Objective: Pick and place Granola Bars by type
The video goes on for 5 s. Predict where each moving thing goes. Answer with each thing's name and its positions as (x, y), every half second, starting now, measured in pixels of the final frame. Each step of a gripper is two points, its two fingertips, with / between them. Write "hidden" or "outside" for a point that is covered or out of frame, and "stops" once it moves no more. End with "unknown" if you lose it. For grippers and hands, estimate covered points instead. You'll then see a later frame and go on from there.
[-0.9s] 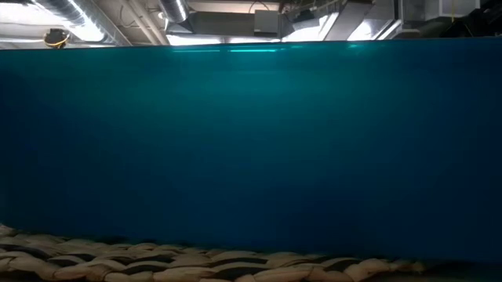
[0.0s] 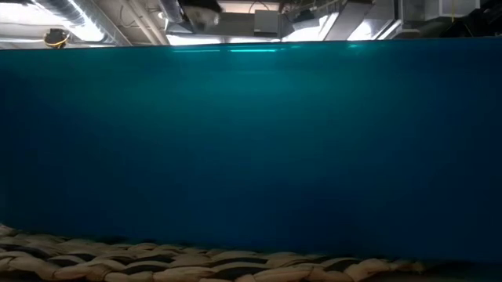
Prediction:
left gripper: (196, 31)/(215, 23) (202, 56)/(223, 53) (206, 90)/(235, 86) (192, 106)/(220, 102) (178, 109)/(203, 105) outside outside outside (131, 24)/(118, 2) (120, 32)/(98, 9) (109, 48)/(84, 20)

